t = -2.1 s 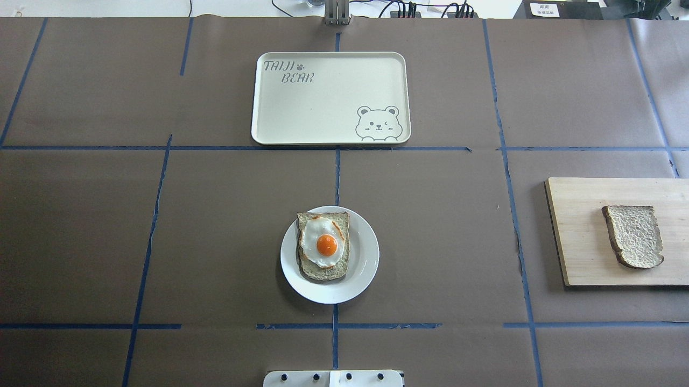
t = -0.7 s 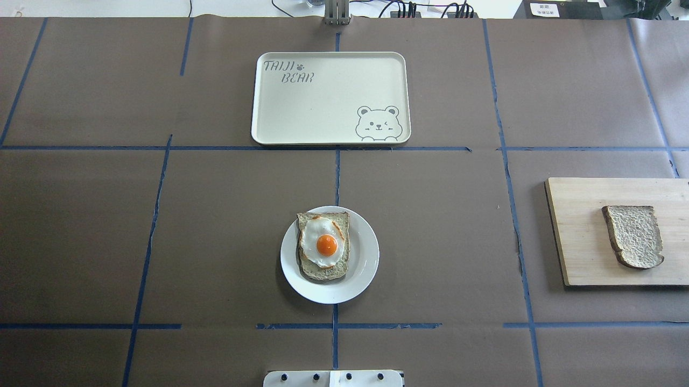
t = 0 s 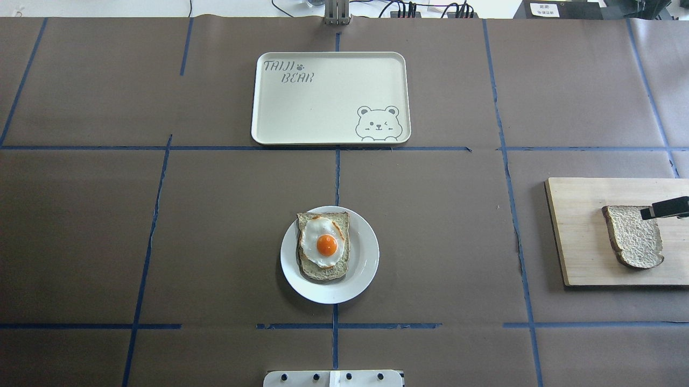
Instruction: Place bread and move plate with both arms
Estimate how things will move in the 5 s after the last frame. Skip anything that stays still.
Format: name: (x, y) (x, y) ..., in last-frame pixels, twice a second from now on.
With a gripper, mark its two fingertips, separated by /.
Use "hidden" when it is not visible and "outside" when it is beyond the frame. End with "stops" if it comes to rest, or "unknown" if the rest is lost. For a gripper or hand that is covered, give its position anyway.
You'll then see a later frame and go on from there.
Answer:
plain bread slice: (633, 236) (633, 236) (633, 236) (632, 236) (627, 238) (621, 239) (610, 236) (603, 222) (563, 201) (462, 181) (370, 185)
robot's right gripper: (643, 222)/(674, 220) (641, 233)/(668, 231) (637, 242)/(661, 239) (640, 246)/(659, 243) (648, 247)/(652, 246) (645, 244)/(647, 244) (642, 241)/(642, 241) (636, 227)/(637, 227) (570, 185)/(570, 185) (447, 168)/(447, 168) (352, 208)/(353, 208)

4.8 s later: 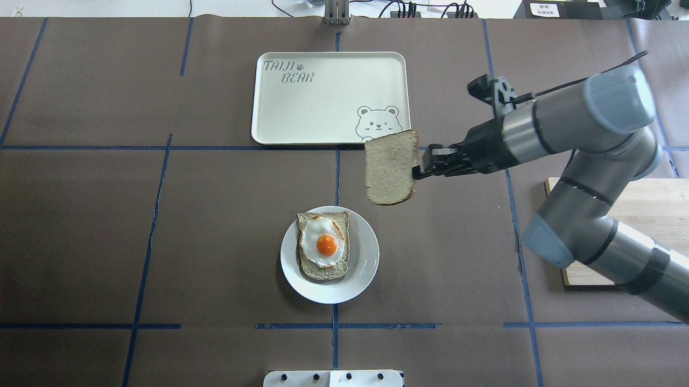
plain bread slice: (391, 167) (321, 229) (320, 245) stops
robot's left gripper: outside outside outside outside outside outside outside outside outside/(30, 140) (97, 176)/(126, 164) (185, 216)/(208, 201)
robot's right gripper: (374, 191)/(375, 191) (331, 241)/(332, 241) (340, 255)/(341, 255) (346, 257)/(347, 257) (344, 251)/(352, 252) (364, 219)/(400, 221) (452, 168)/(490, 162) (617, 157)/(651, 140) outside outside outside

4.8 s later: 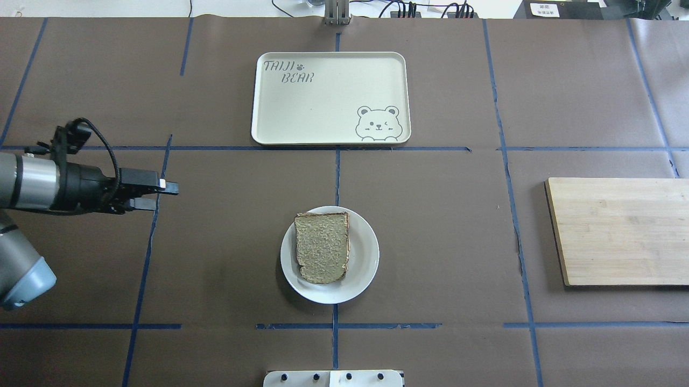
plain bread slice: (322, 247) (322, 247) (322, 247) (319, 246) (294, 252) (291, 253) (291, 252) (287, 238) (272, 179) (267, 118) (270, 91)
white round plate: (329, 255) (329, 255) (329, 255) (331, 254) (335, 254) (336, 254) (338, 253) (342, 238) (329, 180) (319, 123) (318, 99)
bread slice with fried egg: (323, 246) (323, 246) (323, 246) (325, 245) (330, 245) (332, 246) (333, 244) (334, 230) (319, 172) (310, 116) (309, 93)
robot's left gripper: (159, 205)/(183, 189) (246, 249)/(268, 237) (272, 262)/(294, 251) (285, 257)/(299, 251) (294, 255)/(295, 254) (295, 254)/(297, 254) (298, 254)/(299, 253) (299, 243)/(300, 243) (283, 191)/(284, 190) (278, 130)/(279, 129) (280, 97)/(281, 96)

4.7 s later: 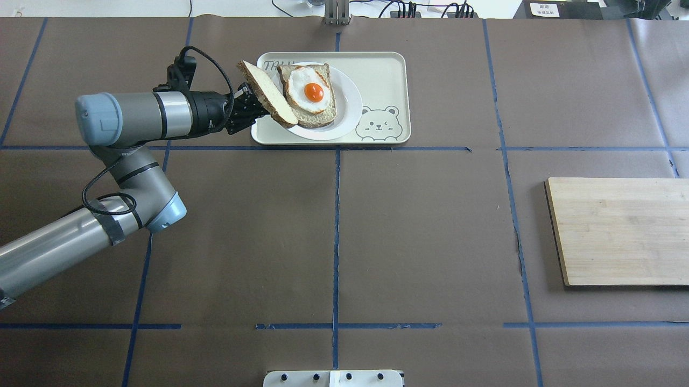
plain bread slice: (267, 94) (273, 90) (279, 86) (286, 83) (299, 86) (312, 89) stops
robot's left gripper: (276, 111)/(277, 109) (285, 94)/(286, 93) (285, 97)/(286, 96) (285, 98)/(287, 95) (272, 100)/(288, 83) (267, 96)/(288, 73) (249, 86)/(274, 63) (158, 70)/(192, 59) (26, 63)/(64, 76) outside outside

